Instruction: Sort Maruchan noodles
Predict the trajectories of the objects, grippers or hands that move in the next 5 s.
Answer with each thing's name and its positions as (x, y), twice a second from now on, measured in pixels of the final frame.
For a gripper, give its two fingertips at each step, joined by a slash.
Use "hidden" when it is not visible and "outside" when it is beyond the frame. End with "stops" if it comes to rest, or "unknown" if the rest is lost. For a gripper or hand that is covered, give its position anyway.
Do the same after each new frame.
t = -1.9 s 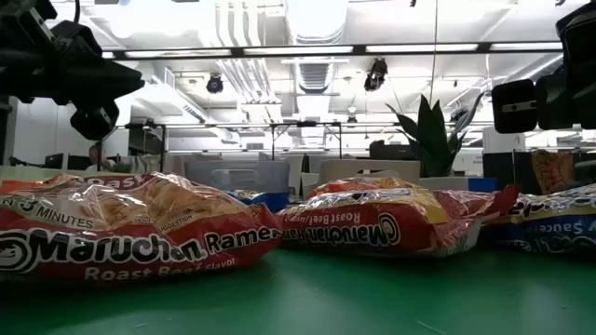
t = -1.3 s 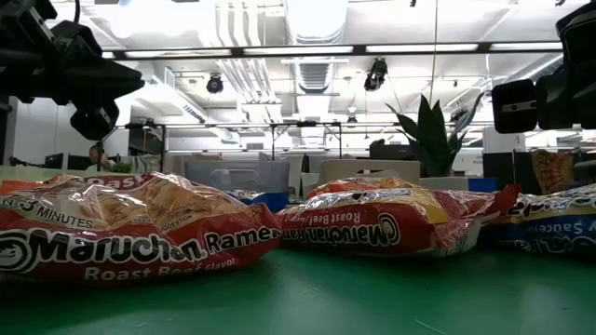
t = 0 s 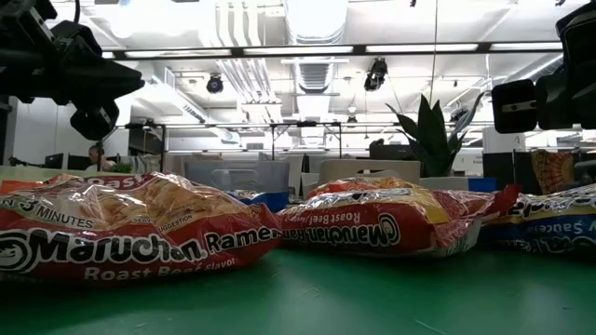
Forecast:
robot's left gripper: (142, 84)/(140, 79) (142, 84)/(140, 79) (142, 84)/(140, 79) (142, 84)/(140, 79) (142, 84)/(140, 79) (149, 37)/(147, 32) outside outside (257, 11)/(258, 5) outside (301, 32)/(300, 29)
robot's right gripper: (580, 135)/(562, 137) (580, 135)/(562, 137) (580, 134)/(562, 137) (580, 134)/(562, 136) (546, 55)/(532, 65) (479, 63)/(472, 73) (451, 65)/(447, 73) (429, 87)/(427, 94) (408, 95)/(406, 101) (379, 122)/(378, 127) (338, 135)/(340, 141)

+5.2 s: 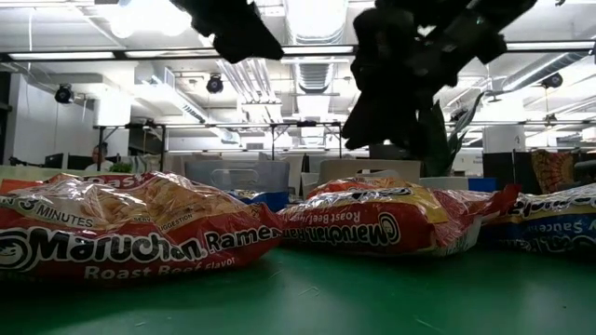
red ramen packet with upside-down lettering: (387, 218) (387, 218) (387, 218) (387, 218) (387, 218) (387, 218) (386, 218) (380, 216) (375, 213) stops
robot's left gripper: (280, 54)/(279, 51) (283, 43)/(281, 39) (281, 56)/(281, 51) (310, 83)/(309, 77) (358, 151)/(359, 149) (356, 160)/(357, 158) (366, 183)/(368, 182) (340, 210)/(341, 210) (332, 217)/(333, 217) (331, 218)/(332, 218) (327, 223)/(328, 223)
robot's right gripper: (344, 137)/(348, 145) (421, 143)/(423, 152) (430, 136)/(428, 145) (460, 173)/(460, 176) (466, 158)/(466, 158) (477, 175)/(484, 184) (461, 168)/(478, 192) (439, 148)/(461, 181) (420, 128)/(442, 166) (404, 161)/(428, 197) (386, 175)/(413, 206)

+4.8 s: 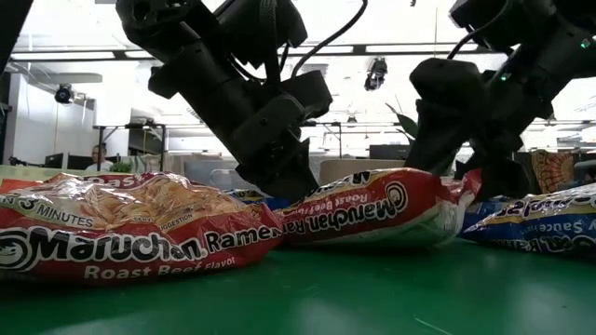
orange ramen packet: hidden hidden (359, 198) (360, 192) (357, 173) (351, 115) (349, 81) (341, 89) (333, 111) (320, 114) (351, 136)
red ramen packet with upside-down lettering: (372, 209) (372, 210) (379, 212) (390, 214) (398, 219) (401, 223) stops
robot's left gripper: (327, 223)/(328, 223) (328, 222)/(329, 222) (335, 216)/(336, 217) (338, 213)/(339, 213) (340, 165)/(341, 164) (302, 70)/(301, 67) outside outside (237, 5)/(237, 5) (229, 10)/(230, 10) (229, 15)/(229, 15)
robot's right gripper: (400, 184)/(428, 215) (370, 187)/(397, 215) (356, 182)/(374, 206) (362, 189)/(366, 195) (360, 157)/(361, 157) (355, 95)/(355, 96) (356, 60)/(356, 60) (342, 70)/(342, 70) (336, 93)/(335, 93) (321, 97)/(321, 97) (347, 111)/(347, 111)

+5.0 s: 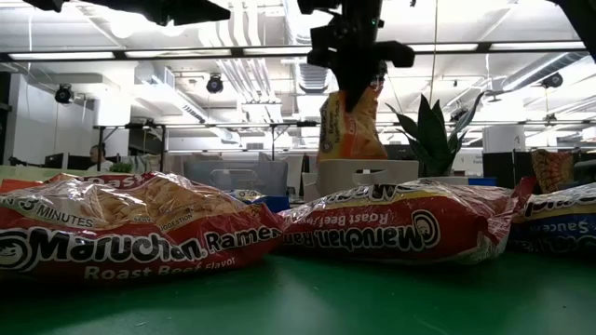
orange ramen packet: (351, 136) (346, 160) (344, 176) (344, 177) (344, 177) (344, 177) (349, 179) (355, 183) stops
robot's left gripper: (229, 15)/(229, 15) (229, 15)/(229, 15) (229, 15)/(229, 15) (229, 15)/(229, 15) (229, 15)/(229, 15) (229, 15)/(229, 15) (229, 15)/(229, 15) (229, 15)/(229, 15) (229, 15)/(229, 15) (229, 14)/(229, 12) outside
robot's right gripper: (347, 111)/(347, 111) (342, 140)/(341, 140) (339, 159)/(338, 158) (338, 159)/(338, 159) (337, 159)/(336, 159) (337, 159)/(337, 159) (339, 160)/(334, 158) (336, 150)/(328, 145) (351, 107)/(350, 109) (340, 60)/(336, 64) (382, 64)/(379, 66)

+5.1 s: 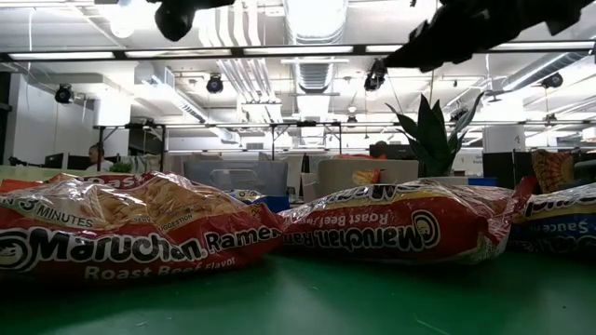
blue ramen packet: (231, 209) (231, 209) (231, 209) (231, 209) (231, 209) (231, 209) (232, 204) (237, 160) (248, 103) (249, 83) (246, 100)
red roast beef ramen packet: (123, 229) (123, 229) (123, 229) (123, 229) (124, 228) (125, 228) (136, 227) (132, 228) stops
robot's left gripper: outside (222, 54)/(222, 50) (244, 111)/(243, 107) (250, 160)/(246, 155) (245, 181)/(242, 189) (237, 212)/(232, 226) (228, 228)/(226, 233) (239, 144)/(239, 144) (254, 53)/(254, 53) (253, 40)/(253, 40) (250, 77)/(250, 77)
robot's right gripper: (387, 60)/(385, 61) (401, 48)/(399, 49) (405, 58)/(402, 59) (406, 60)/(403, 60) (406, 60)/(403, 60) (406, 61)/(403, 62) (406, 61)/(403, 62) (406, 62)/(403, 62) (406, 62)/(403, 62) (405, 64)/(403, 65) (407, 72)/(405, 72)

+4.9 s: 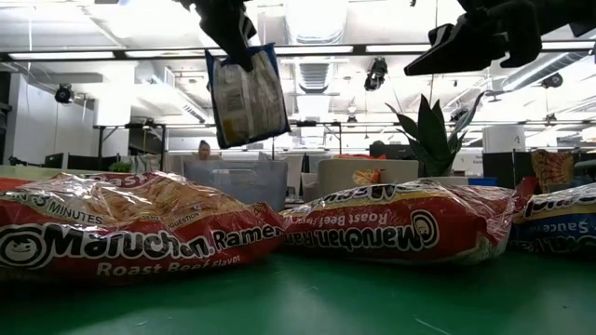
blue ramen packet: (247, 96) (242, 118) (238, 140) (238, 154) (238, 167) (240, 172) stops
robot's left gripper: (251, 71)/(251, 71) (244, 100)/(244, 100) (246, 114)/(246, 114) (247, 129)/(247, 129) (247, 148)/(247, 148) (249, 148)/(245, 146) (244, 131)/(241, 128) (258, 63)/(255, 59) (195, 39)/(192, 32) (108, 108)/(94, 97) (95, 159)/(80, 157)

